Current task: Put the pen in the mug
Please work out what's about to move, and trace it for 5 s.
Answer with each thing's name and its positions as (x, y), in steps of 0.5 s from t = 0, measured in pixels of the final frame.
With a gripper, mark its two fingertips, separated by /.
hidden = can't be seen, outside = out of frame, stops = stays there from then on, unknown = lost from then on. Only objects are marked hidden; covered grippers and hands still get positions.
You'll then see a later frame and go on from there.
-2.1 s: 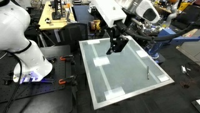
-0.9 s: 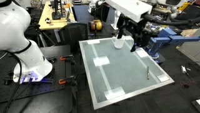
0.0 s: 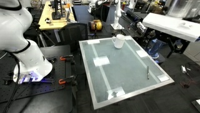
gripper: (168, 56)/(149, 47) (165, 58)/(148, 50) (166, 59)/(149, 51) (167, 62)/(151, 55) (165, 65)/(150, 59) (160, 69)/(147, 63) (155, 72)/(143, 66) (154, 74)/(143, 69) (155, 74)/(143, 69) (154, 74)/(143, 70) (150, 75)/(143, 72)

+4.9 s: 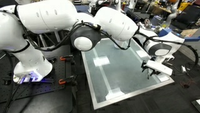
dark pen: (148, 73) (147, 72) (154, 69) (162, 61) (164, 56) (163, 56) (160, 56) (160, 56) (160, 55) (157, 54) (157, 54)
gripper: (151, 75)/(143, 71) (148, 74)/(146, 73) (155, 70)/(154, 70) (164, 62)/(163, 61) (167, 57)/(165, 56) (165, 58)/(163, 57) (160, 55)/(159, 55) (162, 55)/(161, 55) (165, 53)/(164, 53) (161, 53)/(159, 52) (161, 53)/(159, 53)

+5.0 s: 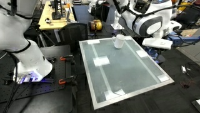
dark pen: (157, 54) (157, 51) (147, 50) (142, 50) (140, 43) hidden hidden hidden hidden hidden hidden
gripper: (161, 53)/(159, 53) (161, 50)/(159, 50) (150, 48)/(148, 47) (144, 48)/(142, 48) (143, 42)/(142, 41) (141, 34)/(140, 34) (138, 32)/(136, 32) (132, 32)/(130, 32) (128, 32)/(127, 32) (125, 32)/(124, 32) (123, 33)/(122, 33)

